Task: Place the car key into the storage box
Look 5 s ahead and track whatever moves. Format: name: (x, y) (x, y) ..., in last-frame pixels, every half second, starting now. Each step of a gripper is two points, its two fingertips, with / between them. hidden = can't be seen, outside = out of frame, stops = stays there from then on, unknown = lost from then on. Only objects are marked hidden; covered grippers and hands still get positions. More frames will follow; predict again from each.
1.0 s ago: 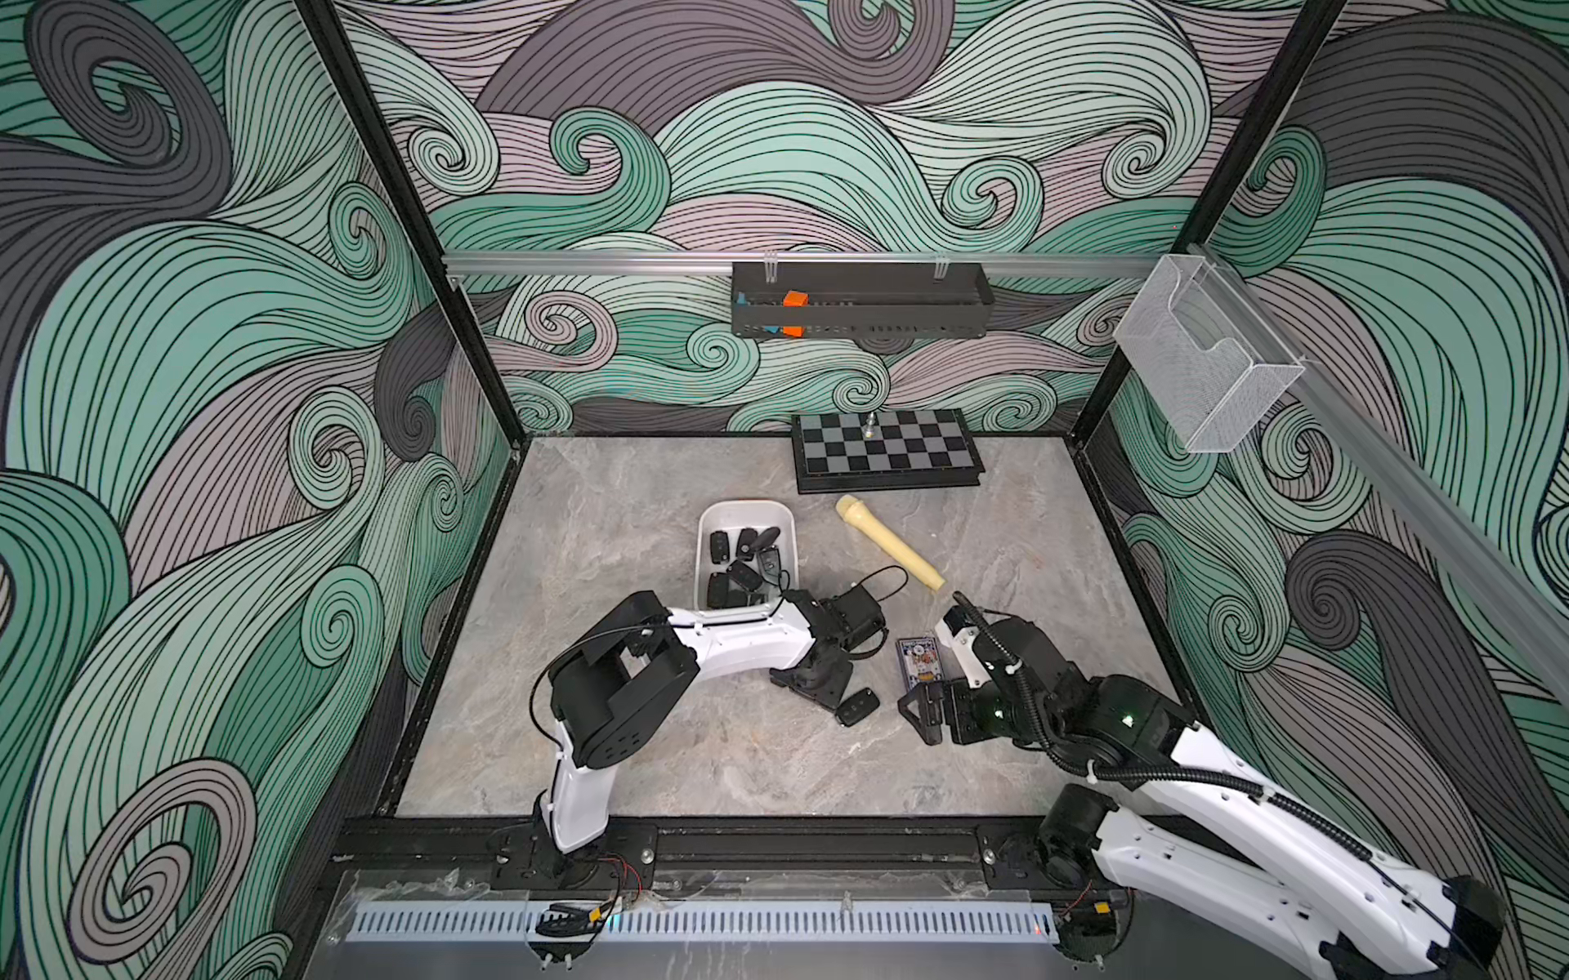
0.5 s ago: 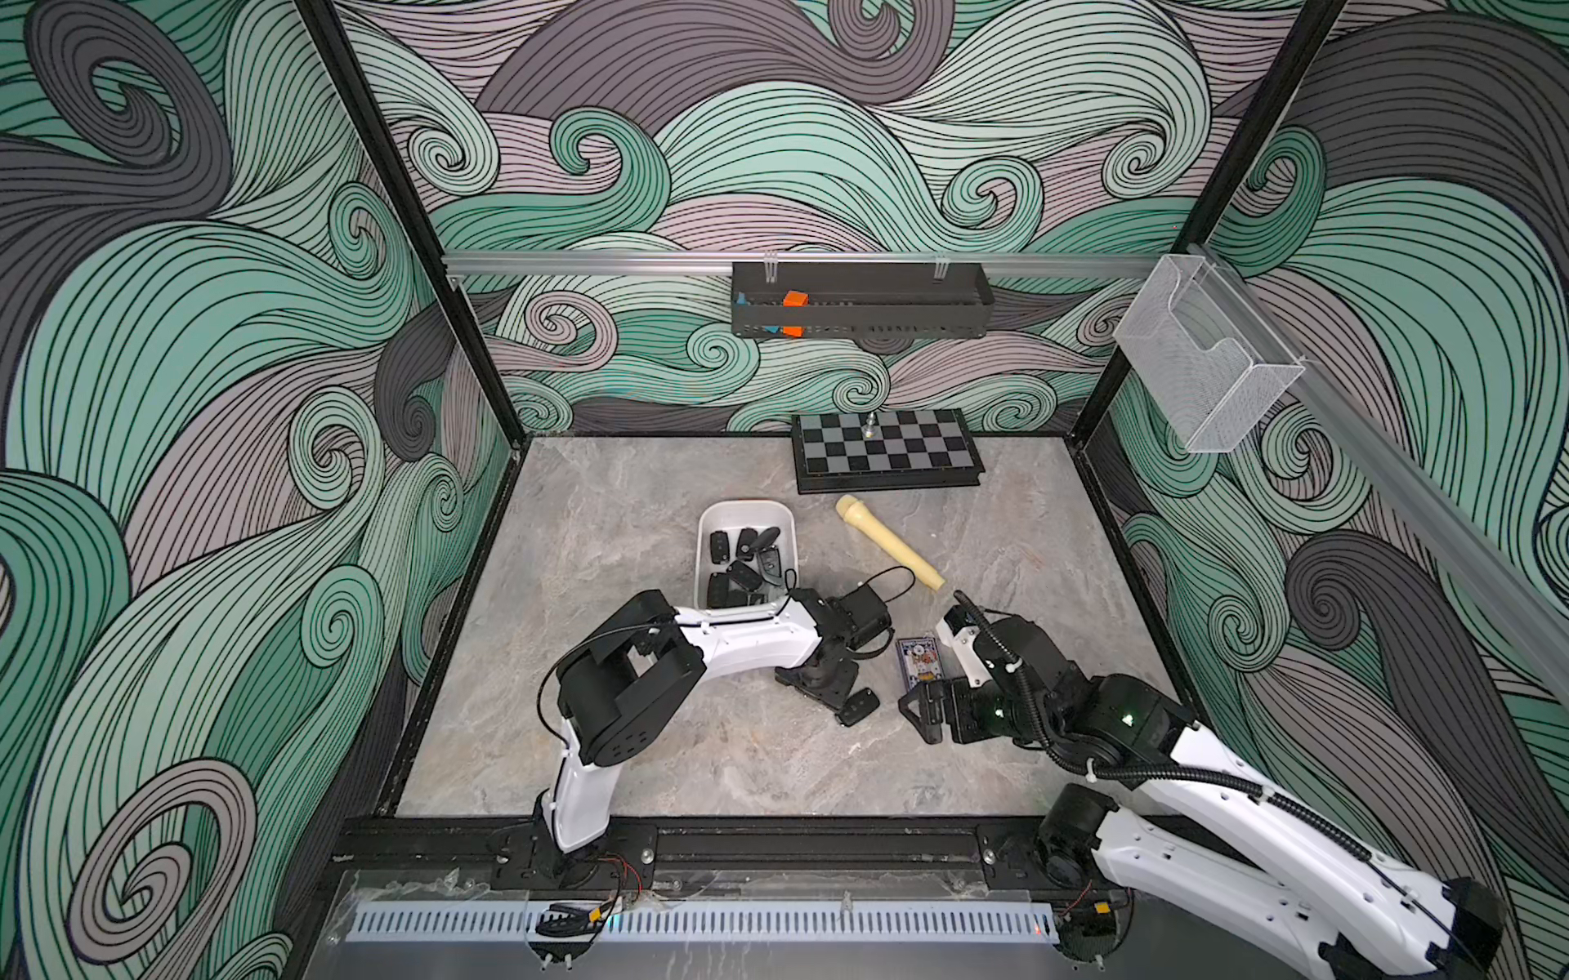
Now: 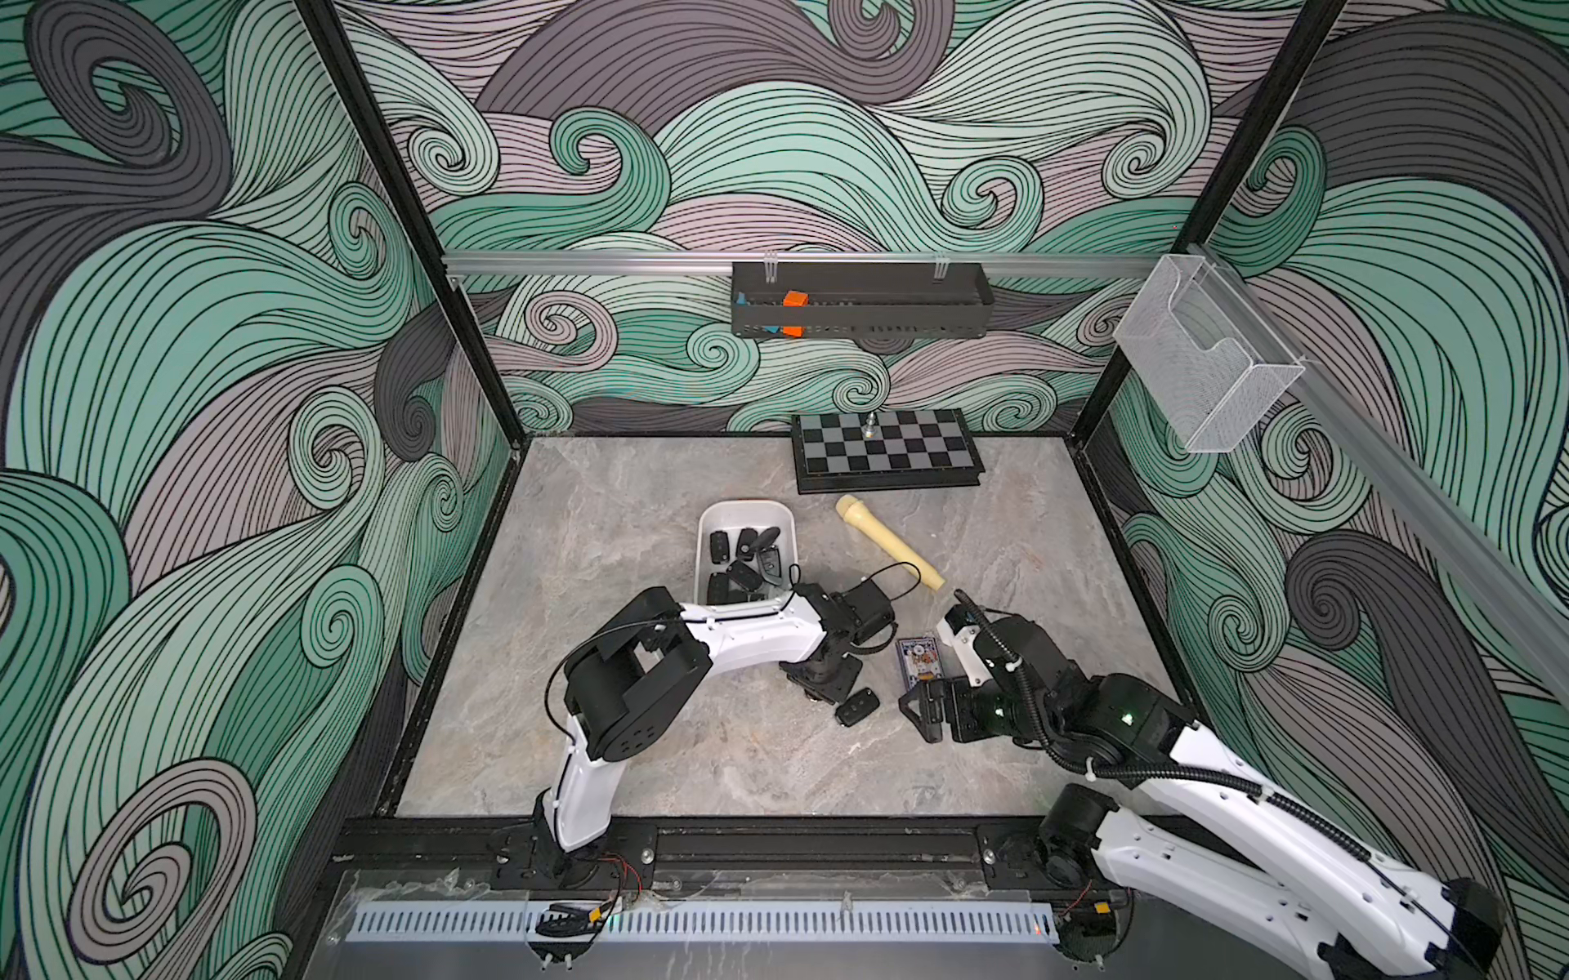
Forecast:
left gripper: (824, 696)/(802, 679) (806, 661)/(783, 647) (788, 627)/(764, 616) (745, 585)/(722, 578) (722, 559)/(700, 554) (732, 561)/(708, 556) (737, 559)/(705, 554) (743, 568)/(731, 544) (735, 613)/(722, 587) (727, 648)/(713, 617) (712, 656)/(695, 624)
right gripper: (927, 742)/(902, 703) (919, 726)/(900, 689) (911, 709)/(898, 674) (883, 679)/(875, 645) (861, 657)/(856, 623) (864, 657)/(859, 622) (871, 666)/(864, 630) (878, 710)/(870, 674) (853, 737)/(846, 698) (836, 742)/(829, 703) (826, 731)/(816, 693)

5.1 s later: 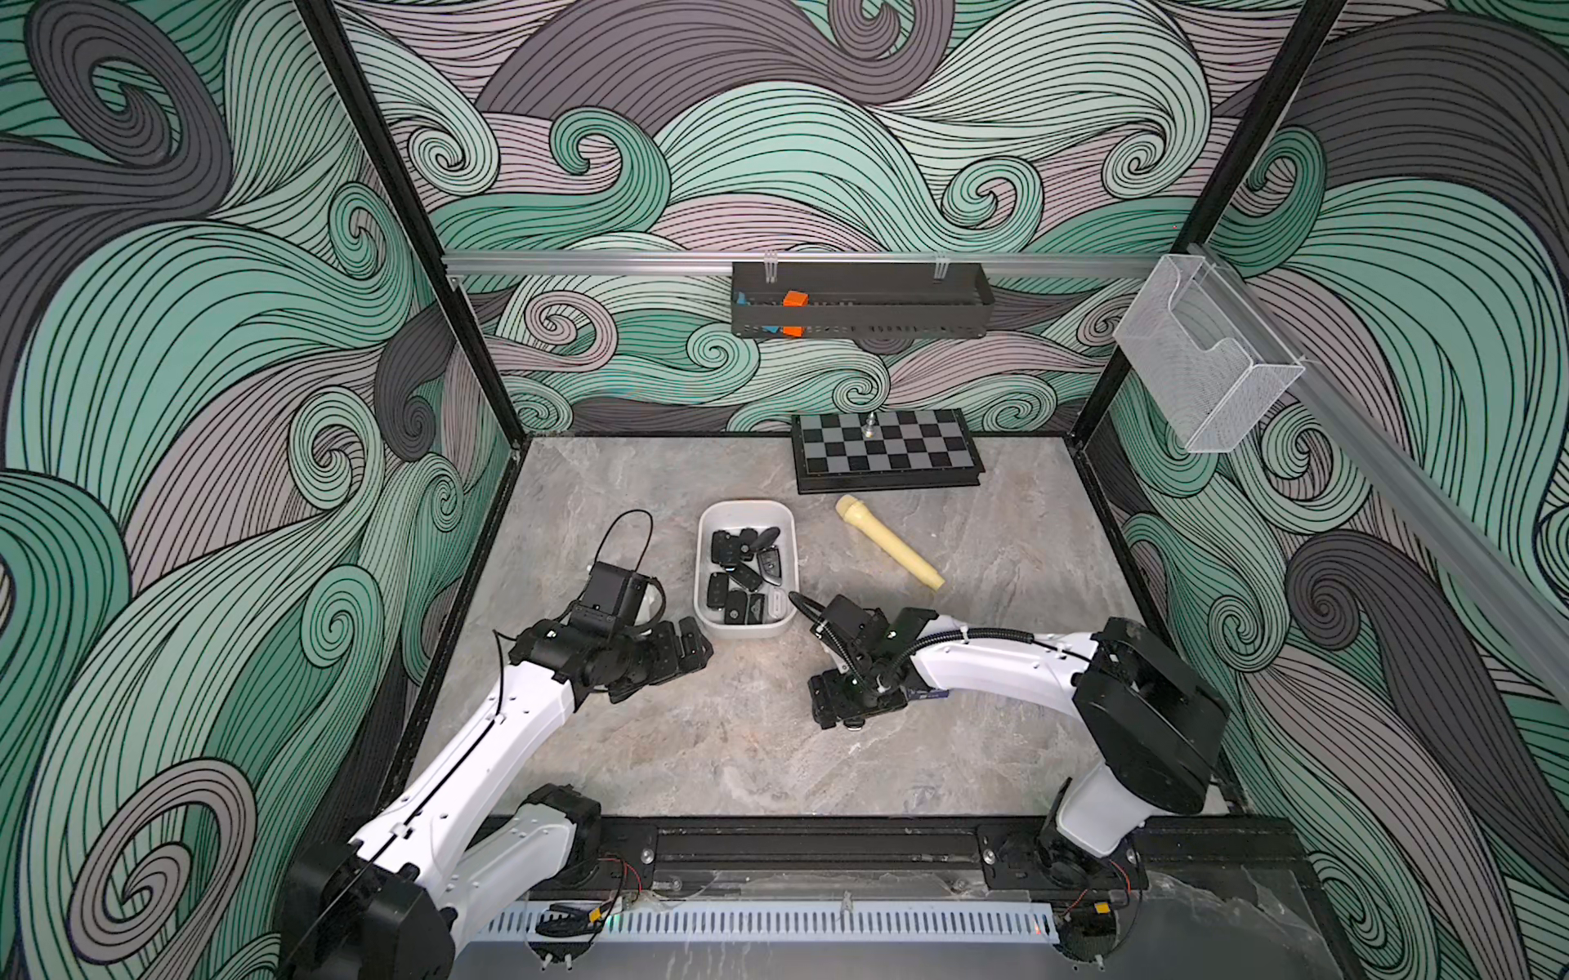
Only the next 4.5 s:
left gripper: (709, 657)/(691, 625) (706, 659)/(686, 625) (705, 660)/(682, 627) (704, 661)/(679, 630) (704, 659)/(677, 630) (692, 653)/(667, 626) (685, 650)/(660, 623) (670, 637)/(651, 608) (652, 622)/(641, 591) (635, 608)/(630, 573)
right gripper: (824, 728)/(814, 691) (841, 728)/(826, 698) (831, 702)/(817, 672) (812, 671)/(797, 643) (754, 622)/(740, 599) (741, 614)/(726, 592) (738, 615)/(722, 589) (803, 614)/(791, 584) (884, 612)/(878, 579) (966, 610)/(966, 573)

